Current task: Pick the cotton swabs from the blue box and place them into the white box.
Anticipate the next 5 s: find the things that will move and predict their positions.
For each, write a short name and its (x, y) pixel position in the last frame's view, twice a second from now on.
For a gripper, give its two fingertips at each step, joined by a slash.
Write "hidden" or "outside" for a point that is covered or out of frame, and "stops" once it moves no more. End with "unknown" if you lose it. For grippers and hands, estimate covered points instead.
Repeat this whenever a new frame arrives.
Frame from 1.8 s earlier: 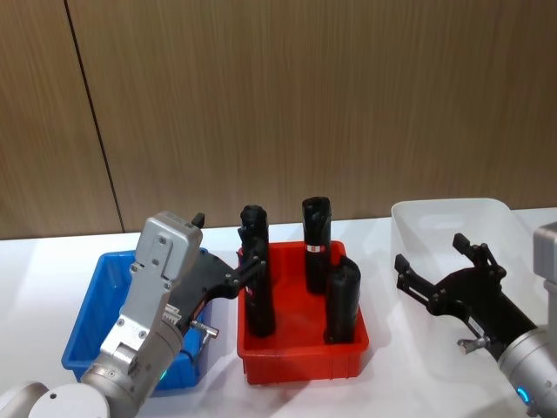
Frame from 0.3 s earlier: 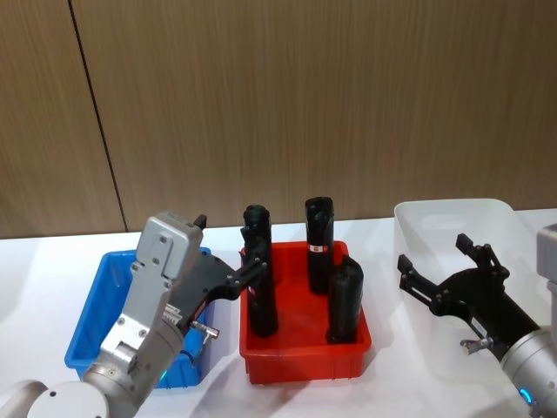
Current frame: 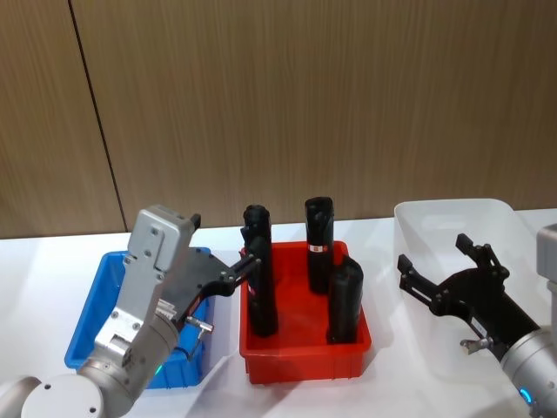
cotton swab jar with blue lid: hidden hidden (140, 328) (140, 327) (141, 327) (142, 327) (142, 327) (141, 327) (140, 323) (140, 315) (145, 294)
robot's left gripper: (193, 223)/(250, 247) (163, 232)/(219, 248) (130, 261)/(185, 269) (120, 287)/(173, 291) (111, 306)/(164, 307) (108, 316)/(159, 316) (112, 315)/(163, 316) (112, 321)/(162, 321) (114, 322)/(159, 322) (123, 315)/(155, 315) (126, 287)/(160, 289)

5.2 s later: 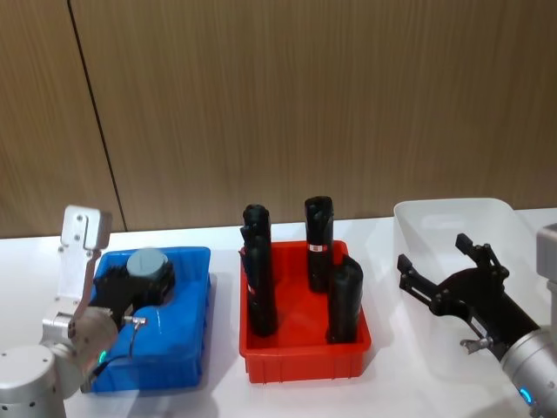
cotton swab jar with blue lid: (151, 278) (173, 246) (205, 240) (242, 254) (264, 271) (272, 281) (275, 284) stops
robot's left gripper: (131, 268)/(164, 272) (152, 233)/(185, 243) (190, 223)/(220, 239) (230, 232)/(255, 254) (258, 249)/(278, 276) (264, 257)/(282, 285) (266, 260)/(284, 288) stops
robot's right gripper: (400, 257)/(456, 237) (400, 257)/(456, 237) (400, 257)/(456, 237) (400, 257)/(456, 237) (400, 257)/(456, 237) (400, 257)/(456, 237) (391, 258)/(445, 234) (363, 264)/(412, 232) (328, 286)/(368, 245) (298, 314)/(333, 268) (286, 314)/(321, 267)

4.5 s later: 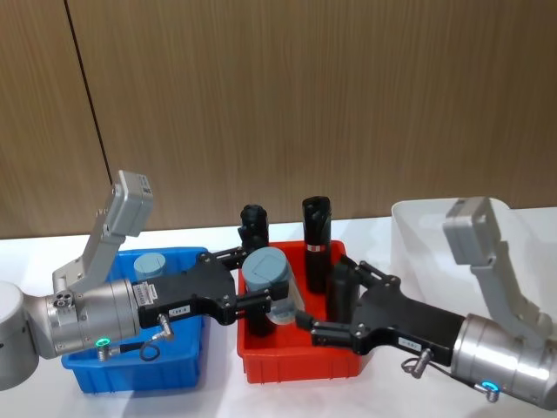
cotton swab jar with blue lid: (272, 286) (273, 285) (274, 285) (275, 285) (272, 286) (272, 286) (272, 286) (273, 283) (285, 274) (325, 256) (369, 250)
robot's right gripper: (298, 314)/(333, 268) (286, 314)/(321, 267) (271, 322)/(305, 272) (258, 325)/(291, 273) (249, 326)/(282, 273) (247, 323)/(281, 271) (253, 312)/(277, 274) (257, 306)/(278, 274) (264, 299)/(286, 267) (308, 271)/(333, 244) (374, 242)/(401, 220)

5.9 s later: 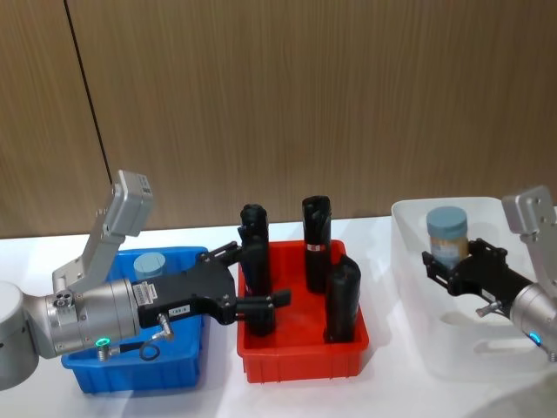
cotton swab jar with blue lid: (448, 239) (472, 296) (491, 331) stops
robot's left gripper: (261, 254)/(287, 297) (261, 254)/(287, 297) (261, 254)/(287, 297) (258, 251)/(289, 293) (251, 246)/(289, 285) (240, 238)/(284, 274) (226, 232)/(276, 264) (211, 226)/(265, 254) (201, 222)/(258, 248) stops
robot's right gripper: (428, 254)/(456, 239) (449, 255)/(479, 243) (445, 258)/(491, 240) (433, 259)/(480, 240) (414, 259)/(464, 239) (402, 258)/(457, 237) (400, 257)/(456, 237) (400, 257)/(456, 237) (400, 257)/(456, 237) (393, 258)/(448, 238) (370, 268)/(421, 248)

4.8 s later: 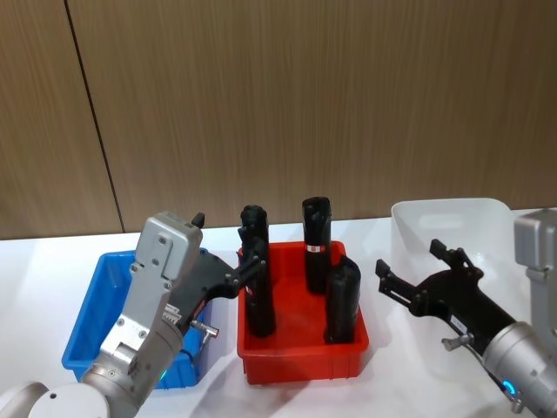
black roll of bags: (342, 301) (342, 301) (342, 301) (343, 301) (345, 301) (339, 302) (334, 289) (358, 252) (400, 205) (436, 193) (450, 214)
robot's right gripper: (380, 262)/(433, 243) (356, 278)/(403, 258) (337, 286)/(381, 265) (325, 288)/(367, 267) (315, 292)/(355, 271) (319, 286)/(344, 274) (318, 271)/(339, 260) (331, 214)/(354, 203) (381, 165)/(407, 155) (424, 158)/(451, 148) (434, 183)/(460, 174)

